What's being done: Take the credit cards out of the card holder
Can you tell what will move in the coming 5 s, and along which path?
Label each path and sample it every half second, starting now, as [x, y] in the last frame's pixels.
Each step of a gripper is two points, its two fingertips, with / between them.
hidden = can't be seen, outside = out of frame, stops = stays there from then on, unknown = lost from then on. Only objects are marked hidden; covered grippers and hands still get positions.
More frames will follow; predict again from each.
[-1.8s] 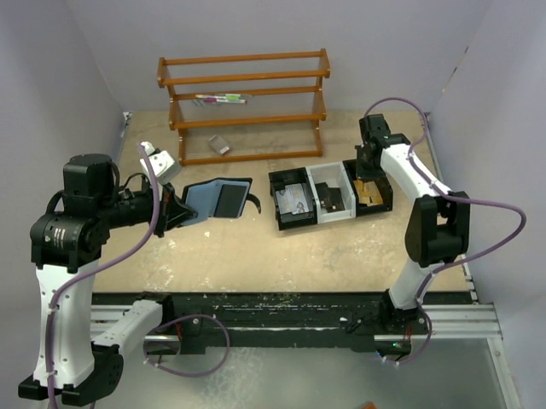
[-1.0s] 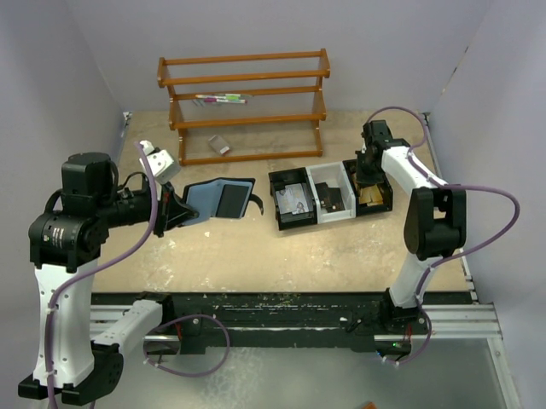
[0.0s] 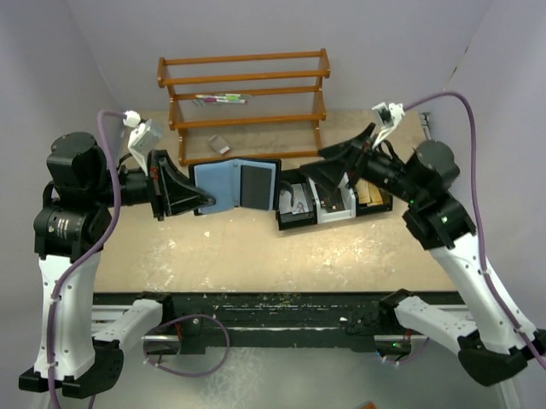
black card holder with blue sleeves: [235, 185] [233, 167] [235, 169] [236, 178] [229, 181] [224, 227] [213, 252] [209, 251] [206, 248] [205, 239] [209, 227]
black credit card: [256, 187] [254, 166] [256, 168] [259, 177] [250, 179] [237, 218] [223, 240] [219, 239] [216, 235] [215, 226] [217, 213]
robot's left gripper: [216, 196]/[216, 196] [217, 178]/[217, 178] [217, 182]/[217, 182] [217, 193]/[217, 193] [215, 189]/[218, 208] [200, 195]/[209, 226] [209, 209]/[214, 235] [213, 220]/[213, 249] [210, 225]/[210, 259] [217, 229]/[217, 231] [218, 217]/[218, 217]
robot's right gripper: [302, 164]/[319, 150] [272, 199]/[277, 179] [241, 195]/[245, 184] [247, 192]/[248, 185] [253, 193]/[253, 193] [247, 230]/[247, 230] [230, 252]/[230, 251] [225, 250]/[225, 249] [228, 248]/[228, 247] [223, 236]/[224, 235] [241, 227]/[246, 205]

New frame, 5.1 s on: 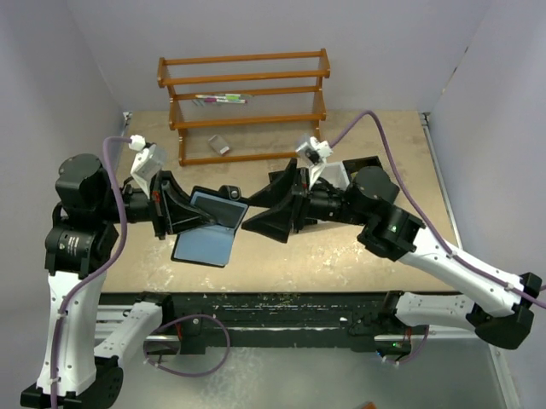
black card holder with blue sleeves: [210, 226] [210, 222] [216, 229] [225, 242] [224, 244] [225, 245] [226, 241] [227, 233] [230, 232] [234, 240] [237, 244]
black credit card: [217, 211] [215, 206] [216, 213] [219, 227] [218, 228] [218, 229] [217, 226] [217, 219] [218, 219] [219, 229] [220, 235]
robot's left gripper: [218, 215]/[218, 215] [217, 206]/[217, 206] [216, 199]/[216, 228] [220, 220]/[218, 232] [219, 233]/[219, 234] [219, 229]/[217, 237] [220, 224]/[220, 224] [220, 213]/[219, 219] [222, 212]/[221, 218] [222, 214]/[220, 222] [221, 221]/[220, 223]
robot's right gripper: [241, 222]/[245, 201] [224, 200]/[224, 194] [224, 209]/[225, 208] [220, 221]/[220, 220] [218, 221]/[218, 221] [221, 224]/[221, 224] [226, 233]/[227, 217] [229, 217]/[229, 217] [229, 219]/[229, 219] [234, 226]/[234, 225] [236, 231]/[236, 230]

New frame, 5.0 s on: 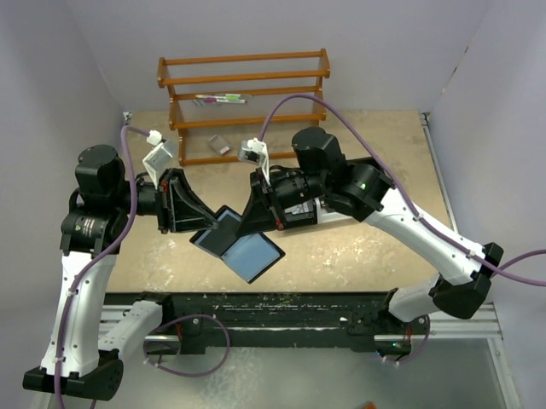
black card holder with blue sleeves: [237, 244] [239, 247] [239, 237] [239, 216] [240, 194] [240, 194] [239, 193] [234, 193] [233, 195] [233, 198] [233, 200]
black credit card: [220, 235] [222, 239] [224, 230] [225, 211] [225, 192] [227, 192] [226, 193] [224, 193] [224, 196] stops
robot's left gripper: [221, 220]/[220, 223] [221, 229]/[220, 231] [221, 221]/[221, 221] [216, 193]/[216, 193] [220, 182]/[220, 182] [223, 182]/[223, 182] [222, 184]/[222, 184] [220, 184]/[220, 184] stops
robot's right gripper: [236, 230]/[236, 230] [236, 233]/[236, 232] [239, 211]/[248, 192] [245, 205]/[252, 192] [232, 213]/[236, 204] [236, 210]/[237, 201] [235, 206]/[236, 198] [240, 193]/[241, 185] [238, 195]/[234, 188] [239, 199]/[237, 197] [243, 198]/[243, 198]

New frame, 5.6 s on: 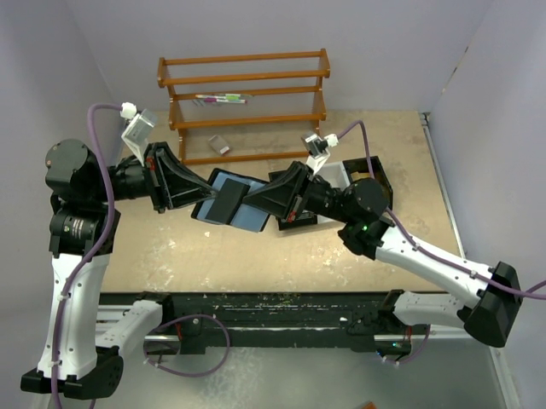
black card holder with blue sleeves: [233, 200] [233, 200] [236, 202] [232, 187] [212, 187] [213, 192] [219, 207] [229, 229] [232, 241] [229, 240] [219, 242]
black credit card: [227, 201] [229, 202] [238, 207] [274, 202] [322, 191] stops
robot's left gripper: [218, 188]/[218, 189] [219, 187]/[219, 188] [219, 189]/[219, 189] [211, 176]/[212, 176] [199, 178]/[199, 178] [199, 183]/[199, 184] [203, 191]/[203, 192] [210, 218]/[210, 218] [205, 239]/[205, 240] [204, 231]/[204, 231] [206, 233]/[206, 233]
robot's right gripper: [244, 197]/[244, 197] [240, 197]/[239, 195] [251, 205]/[251, 205] [285, 200]/[285, 200] [323, 189]/[324, 189] [335, 192]/[336, 192] [335, 188]/[335, 188] [312, 180]/[330, 177] [283, 178]/[303, 169] [239, 231]/[247, 210] [212, 248]/[220, 225]

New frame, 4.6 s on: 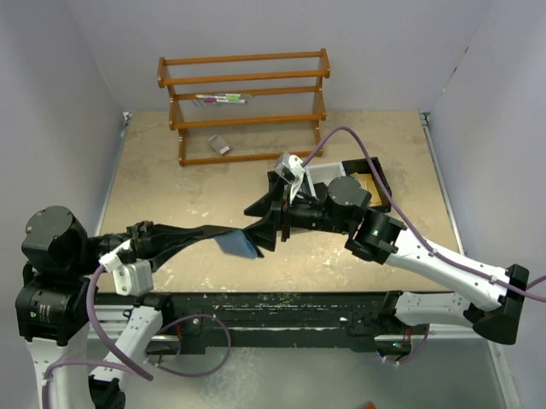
black card holder with blue sleeves: [229, 239] [217, 242] [213, 237] [212, 233] stops
robot's left gripper: [203, 231]/[204, 231] [206, 235]/[207, 235] [210, 244]/[210, 245] [202, 224]/[203, 224] [200, 208]/[206, 223] [186, 180]/[207, 204] [158, 187]/[186, 196] [159, 195]/[187, 202] [154, 205]/[183, 209] [159, 218]/[188, 222] [160, 218]/[189, 223]
robot's right gripper: [236, 234]/[243, 212] [212, 249]/[220, 225] [215, 236]/[217, 231] [267, 221]/[294, 211] [307, 214]/[338, 214] [352, 200]/[382, 211] [401, 193]/[430, 212] [400, 199]/[428, 217] [391, 199]/[420, 213] [396, 201]/[425, 216] [377, 209]/[409, 214]

